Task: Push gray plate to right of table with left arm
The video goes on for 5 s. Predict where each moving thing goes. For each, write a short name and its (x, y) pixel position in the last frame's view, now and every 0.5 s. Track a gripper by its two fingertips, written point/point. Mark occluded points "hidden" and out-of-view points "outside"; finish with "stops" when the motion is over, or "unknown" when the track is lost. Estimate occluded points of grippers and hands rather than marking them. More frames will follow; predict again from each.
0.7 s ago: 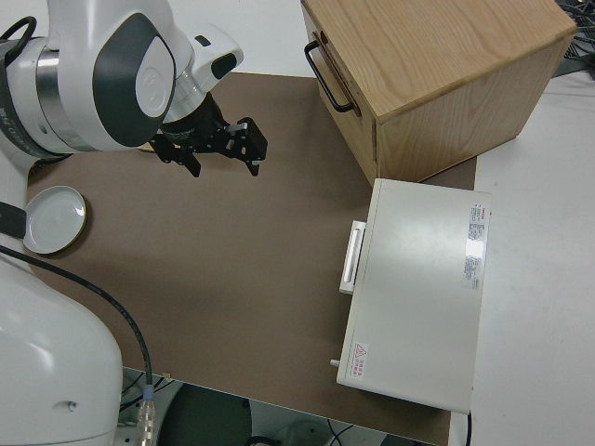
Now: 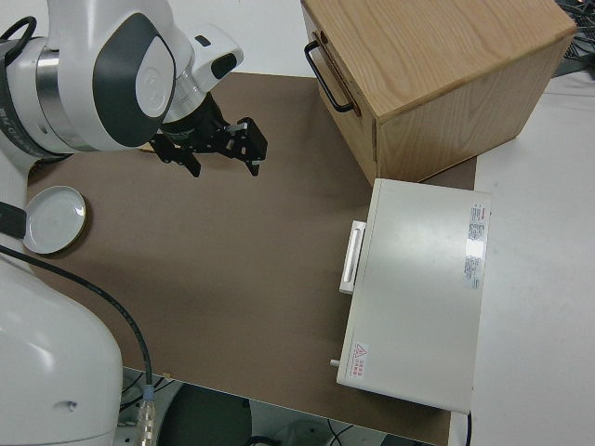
gray plate: (54, 219) (54, 219) (54, 219) (54, 219) (54, 219) (54, 219) (54, 219) (54, 219) (55, 219) (57, 219) (71, 222)
left gripper: outside outside outside outside outside outside outside (25, 218)/(12, 228) (32, 220)/(20, 229) (33, 221)/(26, 228) (46, 226)/(40, 230)

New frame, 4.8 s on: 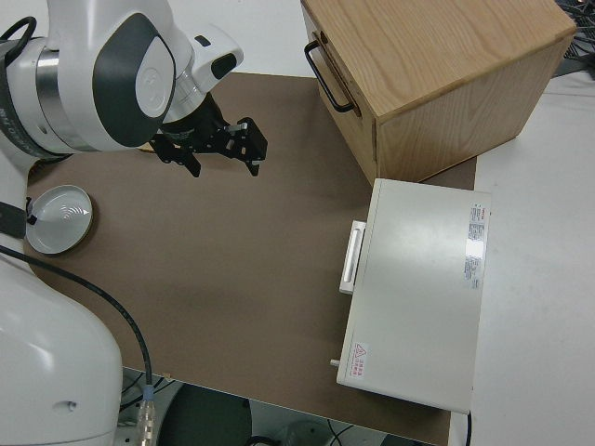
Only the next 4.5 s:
gray plate: (59, 219) (88, 227) (118, 235) (147, 243) (169, 247) (192, 252) (198, 252) stops
left gripper: (34, 222)/(29, 227) (63, 231)/(58, 234) (91, 240)/(87, 242) (118, 248)/(114, 249) (139, 253)/(136, 253) (161, 257)/(157, 257) (171, 254)/(155, 257) (174, 252)/(150, 256) outside outside

